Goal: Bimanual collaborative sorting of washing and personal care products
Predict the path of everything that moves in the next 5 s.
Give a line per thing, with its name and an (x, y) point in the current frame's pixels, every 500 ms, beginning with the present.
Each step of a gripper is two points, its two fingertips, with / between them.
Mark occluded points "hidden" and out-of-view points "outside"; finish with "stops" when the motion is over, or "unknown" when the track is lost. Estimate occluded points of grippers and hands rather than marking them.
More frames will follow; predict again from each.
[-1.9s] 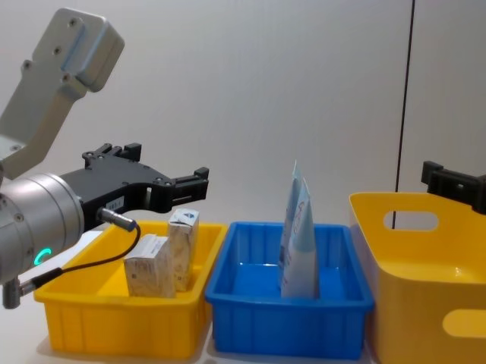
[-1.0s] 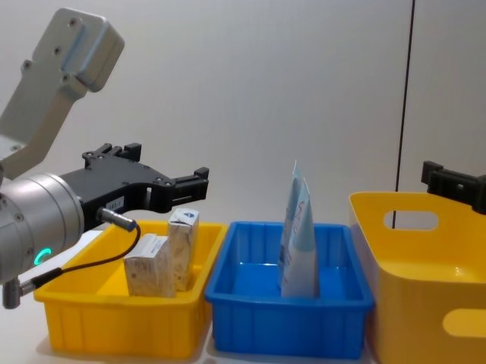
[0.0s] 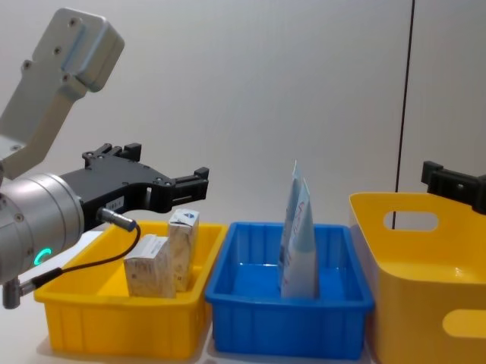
left gripper: (134, 151)/(203, 176) (135, 153)/(203, 177) (133, 163)/(200, 185) (124, 184)/(191, 199) (120, 206)/(185, 217) (118, 227)/(183, 238) (112, 235)/(177, 247) (110, 238)/(175, 248) (112, 243)/(176, 251) (115, 247)/(177, 254) (118, 251)/(178, 258)

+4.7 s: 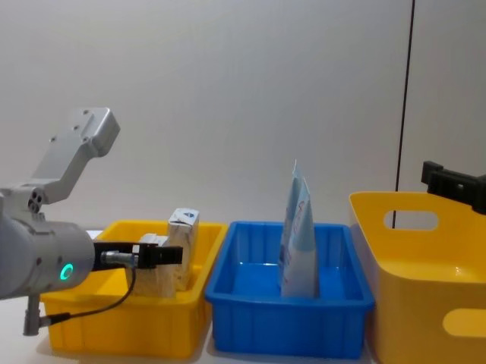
white floral tissue pack: (150, 278) (150, 278) (150, 278) (150, 276) (150, 274) (159, 242) (169, 210) (193, 179) (224, 153) (264, 135) (294, 136)
left gripper: (115, 249)/(177, 255) (120, 252)/(178, 260) (125, 254)/(176, 263) (131, 255)/(170, 261) (137, 256)/(164, 259) (144, 221)/(171, 227) (152, 186)/(178, 194) (172, 149)/(200, 163) (200, 117)/(227, 136) (239, 94)/(263, 115) (269, 90)/(291, 113)

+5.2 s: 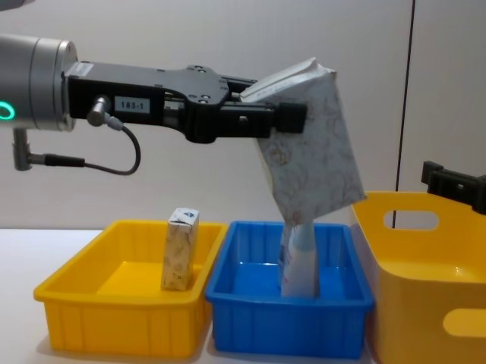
white floral tissue pack: (303, 141) (320, 160) (326, 167) stops
left gripper: (279, 94)/(300, 118) (294, 108)/(314, 135) (300, 114)/(320, 142) stops
right gripper: (429, 172)/(484, 167) (429, 172)/(484, 167) (429, 172)/(484, 167) (429, 172)/(484, 167) (418, 163)/(483, 153) (420, 159)/(472, 144) (435, 158)/(467, 136) (452, 163)/(463, 134) (444, 167)/(448, 135) (436, 171)/(433, 136) (400, 185)/(402, 149)

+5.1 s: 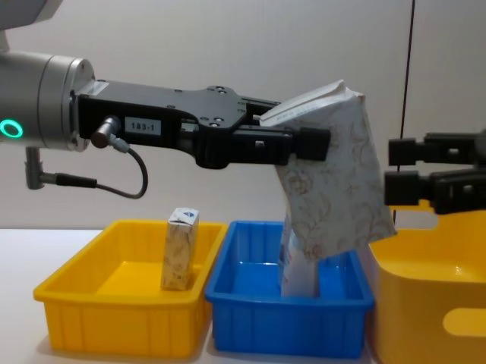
white floral tissue pack: (328, 169) (328, 169) (328, 169) (329, 171) (330, 172) (335, 172) (353, 173) (404, 170) (443, 158) (461, 166) (479, 174)
left gripper: (302, 116)/(323, 144) (302, 116)/(323, 144) (302, 116)/(323, 144) (304, 117)/(324, 145) (307, 118)/(325, 147) (308, 117)/(326, 153) (308, 116)/(327, 159) stops
right gripper: (392, 188)/(396, 152) (356, 194)/(363, 158) (335, 213)/(345, 169) (332, 215)/(341, 179) (330, 216)/(337, 188) (333, 215)/(340, 191) (351, 215)/(358, 193) (400, 209)/(409, 188) (436, 191)/(448, 175) (457, 195)/(464, 181) (478, 198)/(480, 186)

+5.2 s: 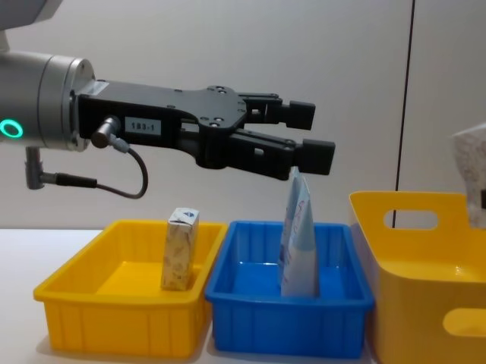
white floral tissue pack: (484, 177) (484, 187) (477, 223) (462, 277) (459, 287) stops
right gripper: (484, 199)/(484, 188) (484, 210)/(484, 198) (478, 216)/(484, 204) (466, 219)/(484, 205) (457, 215)/(484, 202) (433, 202)/(484, 193) (389, 196)/(452, 187) (358, 202)/(421, 190) (328, 207)/(391, 194) (308, 214)/(371, 198) (295, 221)/(357, 204)

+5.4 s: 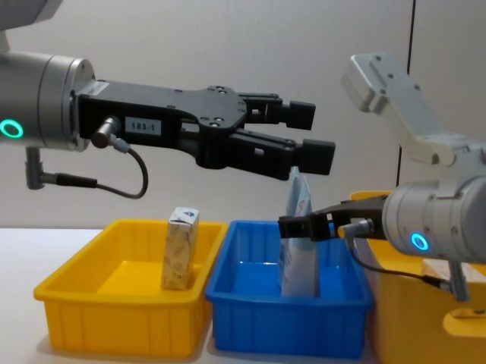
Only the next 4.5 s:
white and light blue tube: (300, 249) (301, 249) (303, 249) (308, 249) (321, 237) (345, 172) (382, 111) (427, 62) (450, 69) (470, 218)
right gripper: (285, 227)/(346, 209) (289, 224)/(337, 210) (292, 222)/(328, 210) (303, 221)/(319, 214) (320, 203)/(331, 196) (351, 128)/(362, 124) (394, 62)/(405, 60) (444, 10)/(455, 10) outside outside

